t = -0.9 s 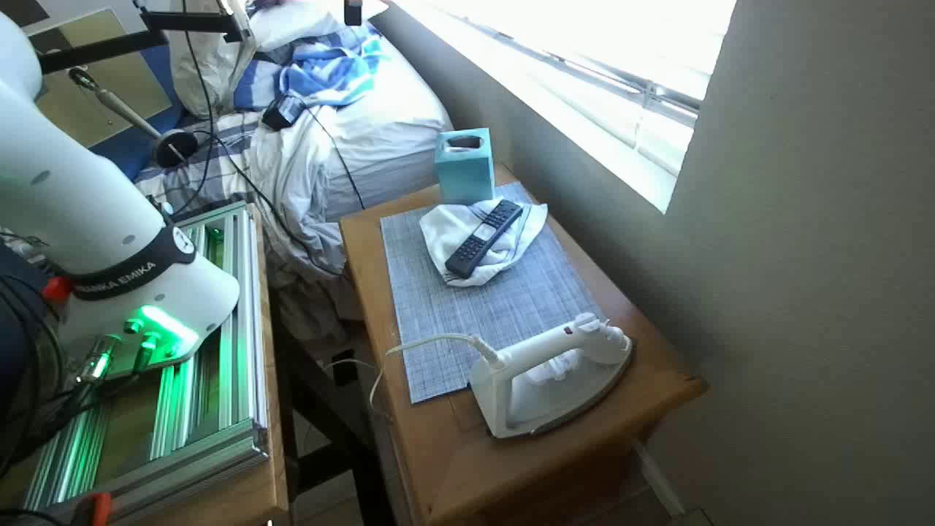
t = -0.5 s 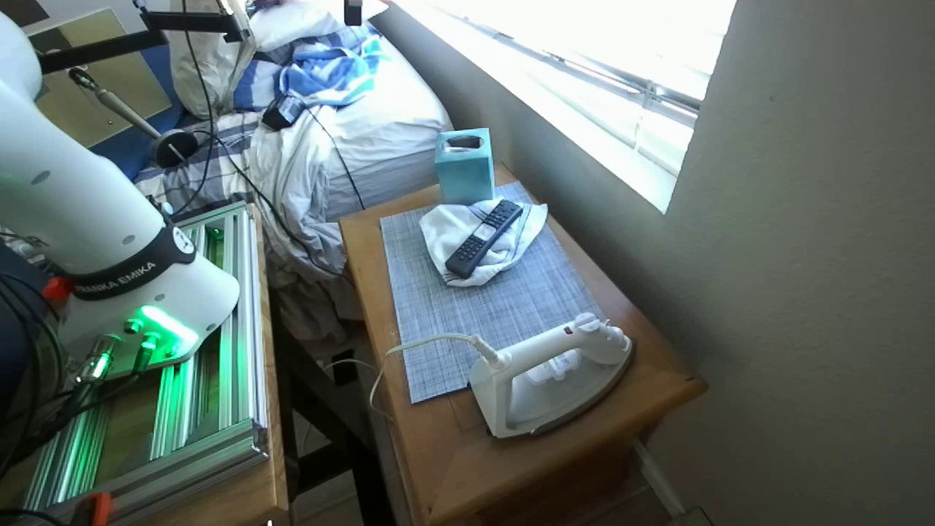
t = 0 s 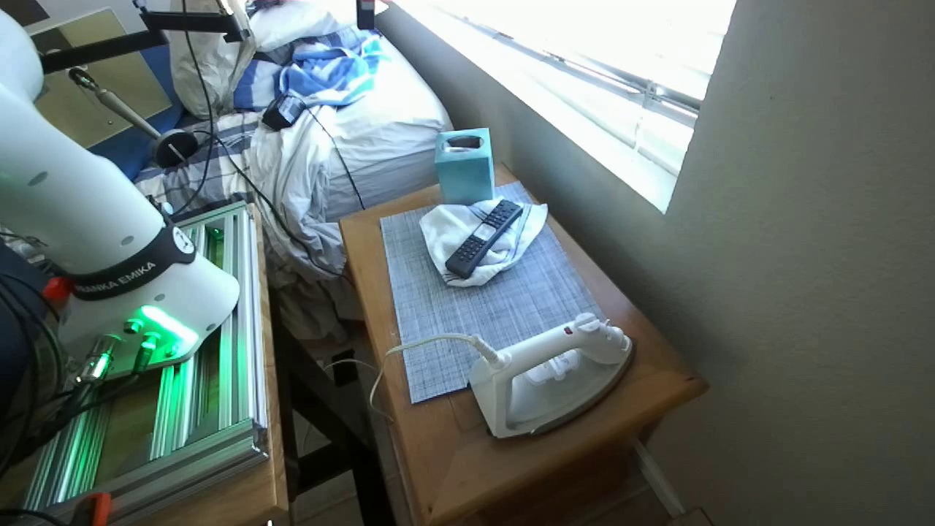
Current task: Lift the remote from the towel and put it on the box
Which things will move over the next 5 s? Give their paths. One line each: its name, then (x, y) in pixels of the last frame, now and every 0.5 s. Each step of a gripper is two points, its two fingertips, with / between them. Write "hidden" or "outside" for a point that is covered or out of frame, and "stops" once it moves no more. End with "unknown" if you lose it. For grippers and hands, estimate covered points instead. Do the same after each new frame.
gripper: (367, 28)/outside (445, 116)/(427, 90) (452, 158)/(439, 129) (489, 184)/(473, 155) (498, 220)/(479, 193) (490, 221)/(462, 196) (497, 229)/(465, 207) (508, 237)/(476, 219) (506, 244)/(480, 229) (504, 241)/(478, 226) (501, 246)/(471, 228)

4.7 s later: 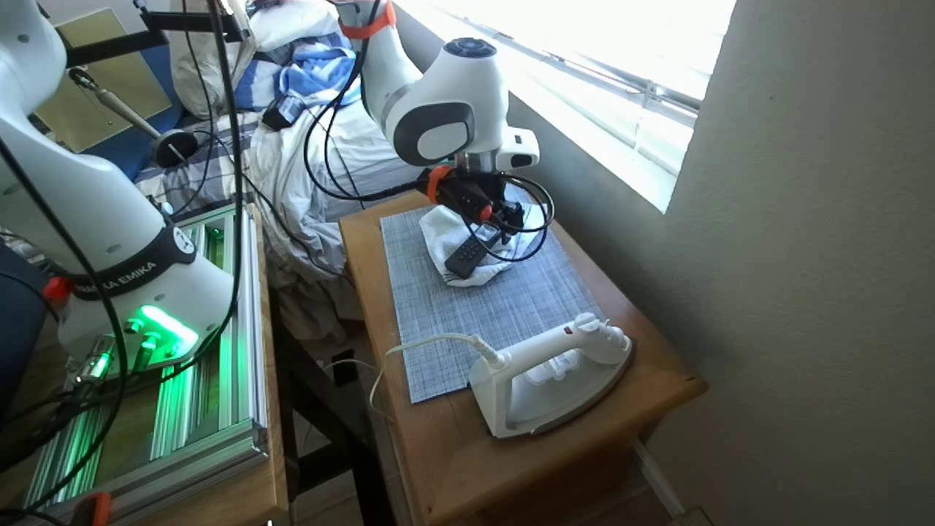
black remote control: (484, 238) (484, 237) (485, 237) (474, 202) (460, 162) (465, 143) (472, 128) (467, 127) (462, 132) (461, 137) (459, 142)
gripper: (504, 241)/(473, 223) (501, 247)/(472, 230) (498, 245)/(480, 234) (485, 221)/(466, 211) (477, 174)/(455, 165) (479, 125)/(453, 123) (491, 129)/(467, 129) (482, 133)/(459, 133) (478, 136)/(454, 135) (474, 145)/(451, 143) (475, 145)/(449, 143)

